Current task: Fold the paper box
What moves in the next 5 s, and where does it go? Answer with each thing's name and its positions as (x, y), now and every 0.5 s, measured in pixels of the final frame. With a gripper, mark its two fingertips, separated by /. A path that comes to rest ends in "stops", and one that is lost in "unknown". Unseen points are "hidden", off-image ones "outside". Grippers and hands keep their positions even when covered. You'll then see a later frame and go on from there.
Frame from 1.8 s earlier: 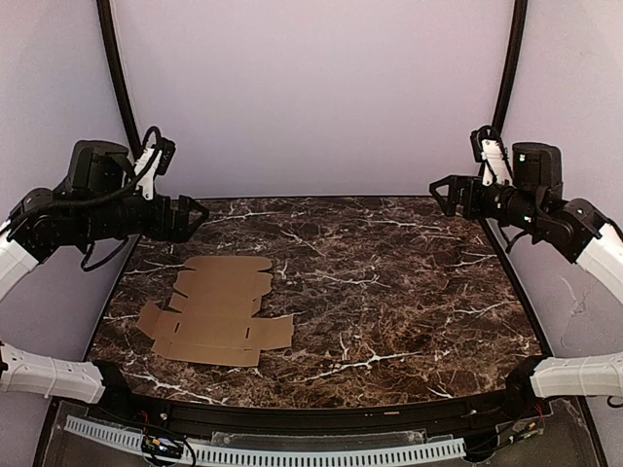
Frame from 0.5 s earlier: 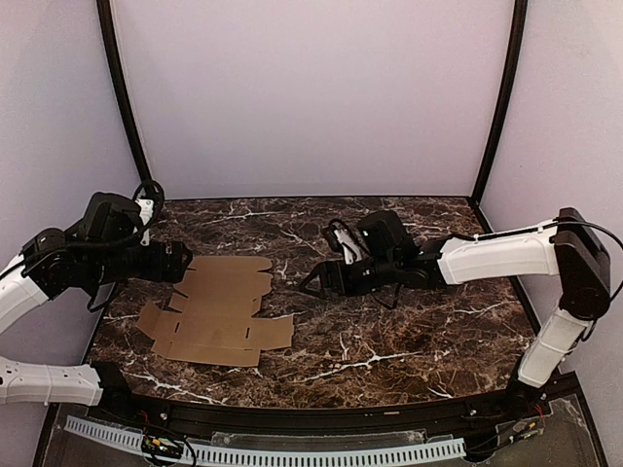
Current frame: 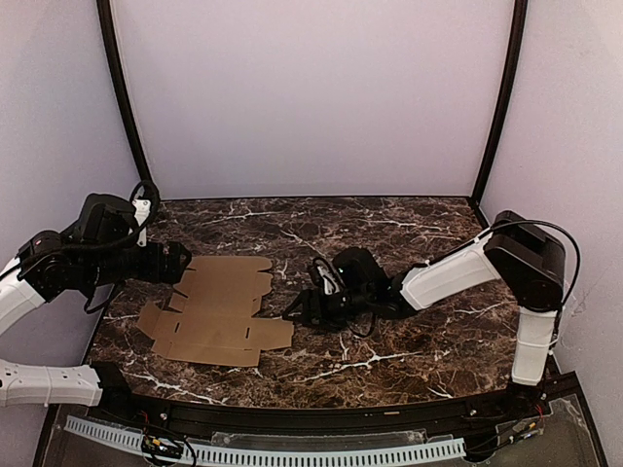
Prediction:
brown cardboard box: (216, 313) (216, 313) (218, 308) (233, 262) (266, 224) (301, 241) (336, 258) (333, 306) (336, 359) (341, 375) (341, 375)
robot's left gripper: (151, 251)/(191, 256) (152, 252)/(192, 257) (158, 254)/(197, 260) (168, 208)/(204, 216) (187, 168)/(216, 185) (178, 160)/(205, 179) (167, 165)/(195, 185) (173, 183)/(201, 203) (165, 195)/(191, 215) (178, 212)/(204, 231) (204, 260)/(232, 274)
robot's right gripper: (284, 318)/(302, 324) (277, 327)/(289, 335) (283, 335)/(283, 335) (296, 276)/(296, 276) (340, 228)/(340, 228) (375, 204)/(375, 204) (411, 167)/(411, 167) (390, 233)/(390, 233) (344, 257)/(335, 242) (351, 230)/(351, 180) (375, 284)/(399, 263)

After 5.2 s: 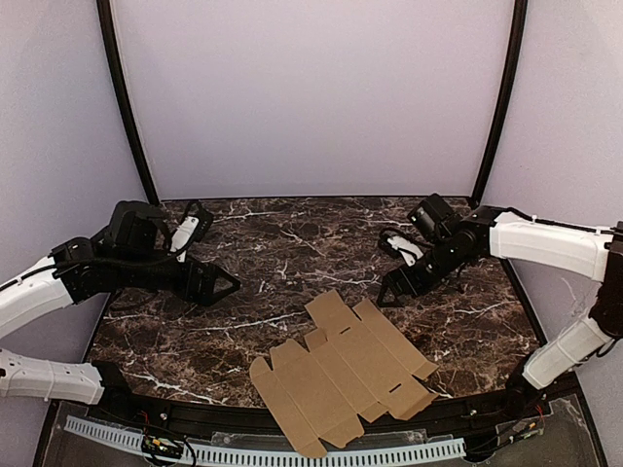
brown cardboard box: (341, 375) (340, 376) (339, 377) (339, 377) (339, 377) (331, 379) (328, 377) (325, 356) (330, 342) (342, 339) (344, 343)
robot's left gripper: (211, 274)/(240, 286) (228, 303)/(255, 311) (232, 312)/(259, 318) (260, 337)/(279, 341) (281, 361)/(290, 361) (287, 369)/(291, 368) (288, 373)/(288, 373) (287, 371)/(290, 370) (265, 277)/(284, 281) (219, 284)/(244, 289) (246, 292)/(263, 296)
robot's right gripper: (379, 304)/(403, 292) (384, 337)/(403, 339) (384, 336)/(401, 339) (394, 332)/(412, 332) (389, 341)/(403, 342) (383, 338)/(390, 340) (376, 340)/(380, 342) (370, 327)/(370, 327) (358, 291)/(358, 291) (354, 283)/(354, 283) (349, 284)/(349, 284)

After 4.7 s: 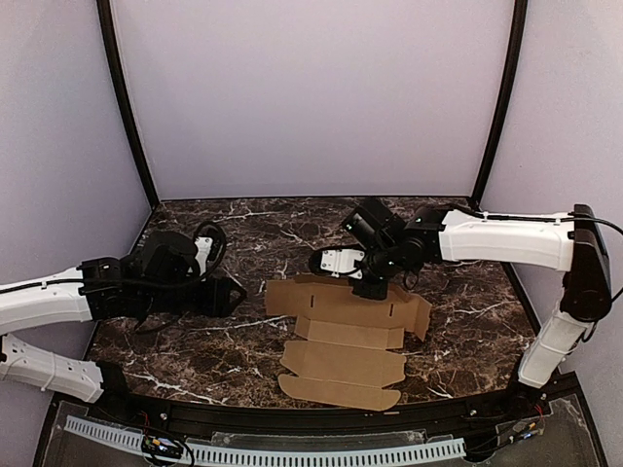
brown cardboard box: (347, 340) (342, 346) (337, 346) (331, 341) (324, 338) (318, 339) (316, 340) (314, 340) (312, 342) (311, 345) (313, 349)
robot's left gripper: (222, 290)/(245, 294) (270, 274)/(273, 274) (292, 269)/(292, 269) (292, 273)/(293, 273) (296, 273)/(297, 273) (299, 278)/(299, 277) (258, 281)/(259, 281) (253, 317)/(254, 317) (266, 318)/(267, 318) (282, 326)/(282, 326) (281, 309)/(281, 309)
robot's right gripper: (352, 283)/(352, 283) (344, 291)/(344, 291) (343, 292)/(343, 292) (341, 283)/(341, 283) (334, 279)/(334, 279) (331, 282)/(331, 282) (328, 284)/(328, 284) (326, 285)/(326, 285) (325, 286)/(325, 286) (322, 292)/(322, 292) (326, 294)/(326, 294)

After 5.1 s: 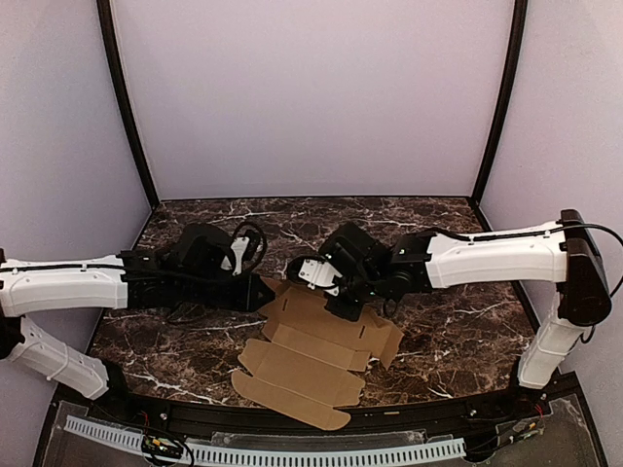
brown cardboard box: (314, 350) (325, 354) (326, 360) (329, 360) (337, 364) stops
robot's left gripper: (270, 296)/(273, 296) (214, 282)/(223, 284) (208, 312)/(215, 313) (226, 321)/(231, 322) (230, 327)/(234, 328) (243, 337)/(245, 338) (258, 344)/(264, 346) (265, 355)/(272, 359) (270, 360)/(281, 367) (273, 351)/(290, 362) (280, 345)/(302, 357)
robot's right gripper: (328, 296)/(328, 296) (332, 300)/(332, 300) (325, 303)/(325, 303) (324, 310)/(324, 310) (327, 321)/(327, 321) (326, 326)/(326, 326) (324, 325)/(324, 325) (323, 323)/(323, 323) (322, 322)/(322, 322) (323, 323)/(323, 323) (324, 327)/(324, 327)

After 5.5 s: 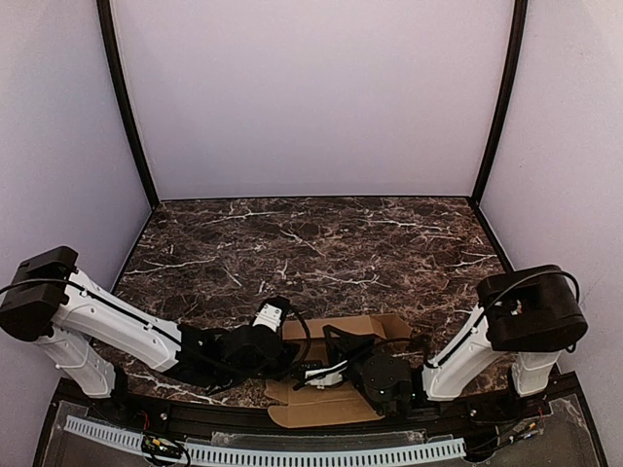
brown cardboard box: (334, 369) (327, 367) (322, 367) (318, 359) (320, 363) (327, 372) (329, 373) (330, 374) (331, 374) stops
robot's left gripper: (280, 339)/(297, 346) (282, 335)/(292, 338) (284, 331)/(285, 332) (291, 310)/(292, 311) (307, 313)/(308, 314) (318, 321)/(319, 322) (321, 320)/(322, 321) (320, 324)/(323, 327) (317, 326)/(322, 331) (324, 319)/(325, 321) (323, 317)/(324, 318)
robot's right gripper: (324, 329)/(324, 329) (322, 327)/(322, 327) (315, 332)/(318, 319) (310, 336)/(325, 300) (337, 333)/(353, 290) (344, 296)/(344, 296) (326, 308)/(326, 308) (318, 310)/(318, 310) stops

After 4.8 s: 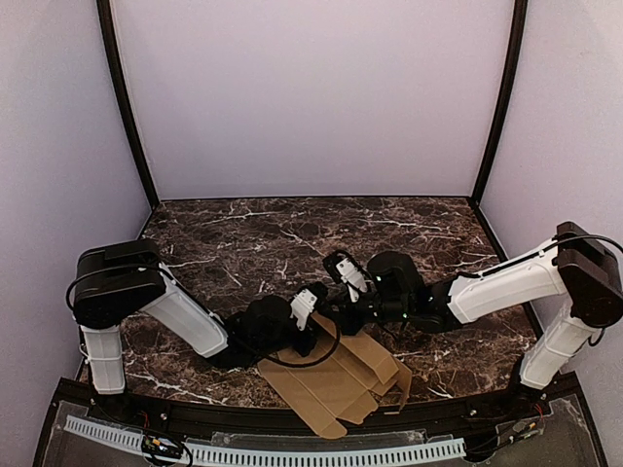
brown cardboard box: (332, 372) (325, 357) (313, 338) (308, 337) (308, 339) (307, 334) (305, 324) (300, 311) (307, 297) (311, 296) (312, 294)
robot's left gripper: (324, 318)/(324, 318) (310, 309)/(311, 310) (272, 302)/(273, 302) (268, 310)/(269, 310) (268, 312)/(269, 312) (267, 313)/(268, 313) (260, 298)/(261, 298) (269, 302)/(269, 302) (285, 303)/(285, 303) (293, 307)/(293, 307) (297, 304)/(298, 304)
robot's right gripper: (319, 311)/(319, 311) (334, 309)/(342, 302) (373, 293)/(373, 293) (363, 303)/(363, 303) (351, 309)/(351, 309) (344, 307)/(344, 307) (383, 305)/(383, 305) (383, 299)/(383, 299) (366, 285)/(366, 285) (358, 270)/(358, 270) (343, 272)/(343, 272)

